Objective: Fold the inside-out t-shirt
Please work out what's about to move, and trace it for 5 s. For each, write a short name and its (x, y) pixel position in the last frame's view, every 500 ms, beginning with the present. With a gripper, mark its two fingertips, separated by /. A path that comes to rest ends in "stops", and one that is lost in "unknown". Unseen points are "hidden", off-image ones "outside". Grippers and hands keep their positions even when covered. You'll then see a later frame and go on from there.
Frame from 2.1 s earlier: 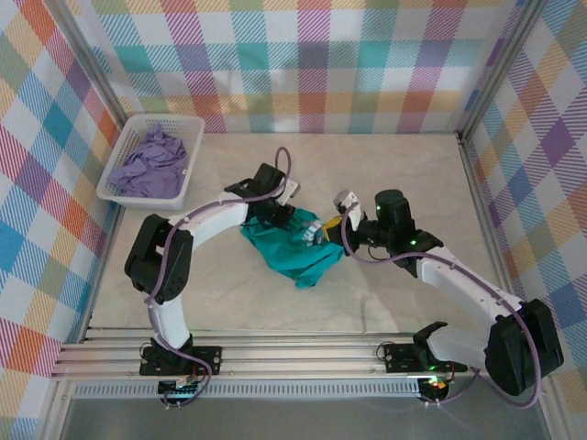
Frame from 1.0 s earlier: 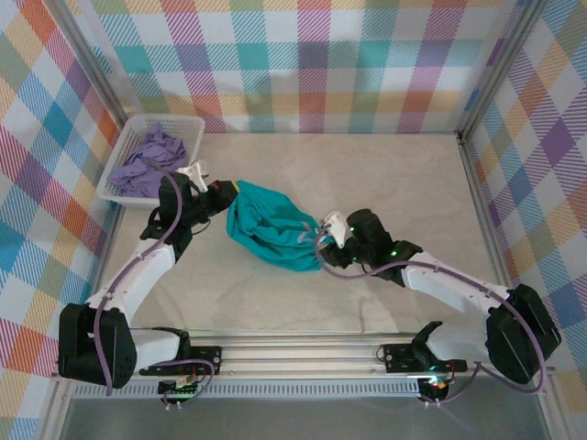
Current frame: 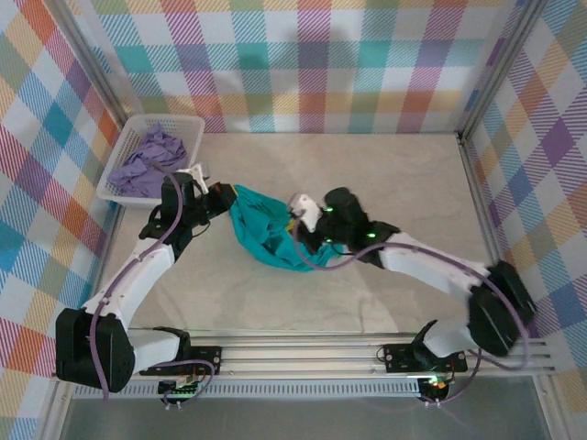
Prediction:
teal t-shirt: (281, 234) (276, 240) (277, 244) (281, 247) (285, 249) (299, 225) (310, 210) (306, 219) (299, 234) (303, 238) (307, 239)
robot's left gripper: (232, 190)/(233, 189) (225, 211)/(225, 211) (212, 233)/(230, 226) (246, 260)/(260, 259) (253, 248)/(253, 248) (253, 228)/(253, 228) (276, 189)/(276, 189) (269, 191)/(269, 190) (257, 194)/(258, 194) (229, 214)/(235, 211) (235, 224)/(260, 228)
robot's right gripper: (288, 227)/(288, 227) (300, 273)/(300, 273) (278, 296)/(280, 285) (280, 242)/(290, 233) (273, 229)/(276, 227) (312, 172)/(312, 172) (341, 132)/(341, 132) (300, 190)/(312, 185) (305, 257)/(323, 249) (299, 221)/(299, 221) (278, 212)/(278, 212)

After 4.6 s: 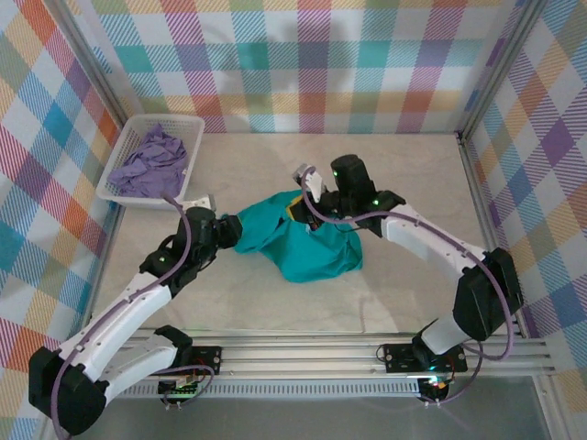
teal t-shirt: (305, 238) (307, 239) (306, 240) (303, 244) (300, 247) stops
robot's left gripper: (221, 225)/(235, 220) (246, 227)/(270, 234) (271, 218)/(272, 218) (266, 226)/(266, 226) (260, 230)/(260, 230) (268, 228)/(268, 228) (268, 228)/(268, 228) (268, 228)/(268, 228) (268, 228)/(268, 228) (268, 228)/(268, 228) (263, 224)/(263, 224)
robot's right gripper: (287, 210)/(287, 210) (279, 213)/(279, 213) (292, 215)/(295, 211) (286, 253)/(306, 235) (288, 234)/(298, 227) (306, 231)/(319, 219) (296, 260)/(300, 251) (279, 249)/(284, 242) (283, 241)/(288, 233) (281, 242)/(285, 235) (287, 238)/(287, 238)

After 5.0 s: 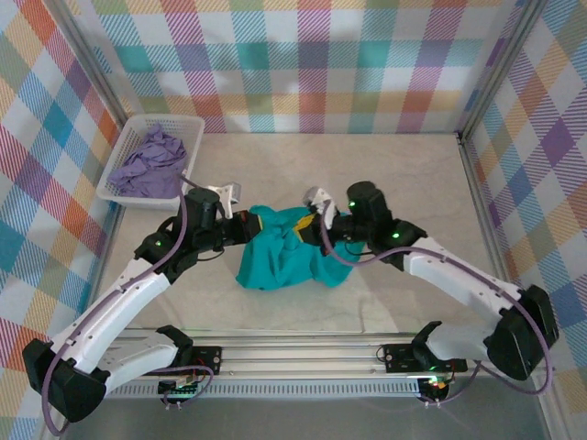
robot's left gripper: (259, 221)/(260, 221) (257, 207)/(257, 207) (238, 212)/(254, 215) (269, 224)/(283, 232) (282, 218)/(285, 220) (279, 219)/(280, 219) (278, 228)/(278, 228) (277, 230)/(278, 230) (277, 225)/(277, 225) (275, 227)/(275, 227) (246, 216)/(258, 215)
robot's right gripper: (293, 230)/(293, 230) (279, 217)/(279, 217) (279, 204)/(279, 204) (279, 201)/(279, 201) (279, 202)/(279, 202) (300, 216)/(309, 211) (290, 234)/(293, 233) (307, 234)/(311, 232) (300, 242)/(304, 235) (282, 233)/(283, 232) (283, 239)/(283, 239)

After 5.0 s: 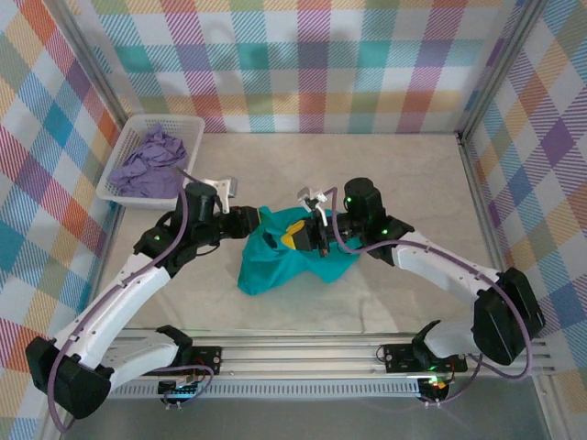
robot's left gripper: (249, 215)/(258, 215) (262, 229)/(271, 232) (278, 235)/(286, 235) (284, 233)/(290, 233) (283, 233)/(285, 233) (281, 236)/(286, 237) (282, 232)/(288, 233) (285, 226)/(286, 226) (281, 228)/(281, 228) (284, 227)/(284, 227) (258, 223)/(271, 230)
robot's right gripper: (283, 239)/(283, 239) (283, 237)/(283, 237) (284, 234)/(284, 234) (287, 230)/(287, 230) (289, 229)/(289, 229) (289, 229)/(289, 229) (289, 227)/(289, 227) (289, 225)/(289, 225) (299, 219)/(307, 215) (284, 247)/(292, 236) (306, 236)/(306, 236)

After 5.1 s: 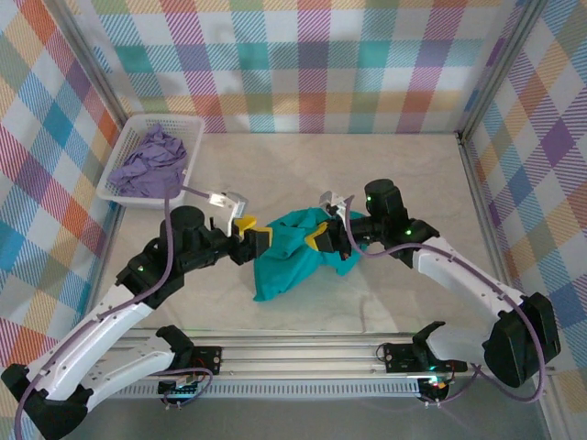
robot's left gripper: (257, 221)/(272, 231) (272, 214)/(290, 228) (271, 222)/(290, 226) (290, 235)/(295, 234) (270, 196)/(270, 196) (277, 218)/(277, 218) (278, 224)/(278, 224) (256, 228)/(268, 230) (257, 248)/(271, 252) (263, 242)/(276, 246) (277, 240)/(278, 240)
robot's right gripper: (307, 239)/(307, 239) (310, 240)/(310, 240) (303, 248)/(303, 248) (304, 250)/(304, 250) (309, 206)/(310, 205) (300, 266)/(307, 244) (279, 245)/(286, 230) (285, 238)/(285, 238) stops

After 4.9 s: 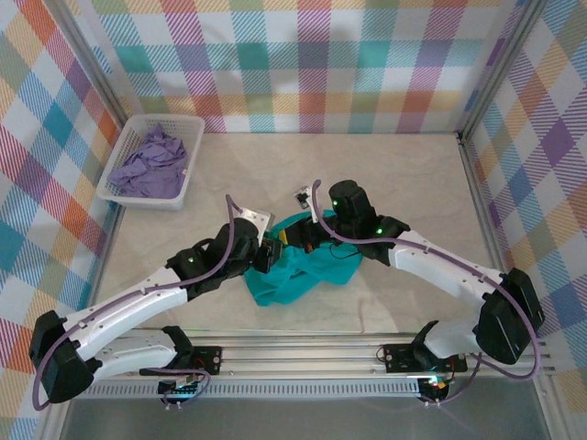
robot's left gripper: (270, 242)/(278, 245) (279, 240)/(279, 240) (268, 238)/(268, 238) (269, 237)/(269, 237) (256, 229)/(256, 229) (249, 237)/(250, 237) (235, 241)/(244, 240) (238, 238)/(248, 245) (258, 242)/(263, 254) (264, 247)/(264, 257) (264, 254)/(264, 254)
robot's right gripper: (281, 235)/(281, 235) (291, 232)/(291, 232) (304, 219)/(308, 215) (299, 261)/(309, 246) (290, 254)/(290, 254) (290, 258)/(290, 257) (287, 260)/(287, 260) (284, 253)/(284, 253) stops

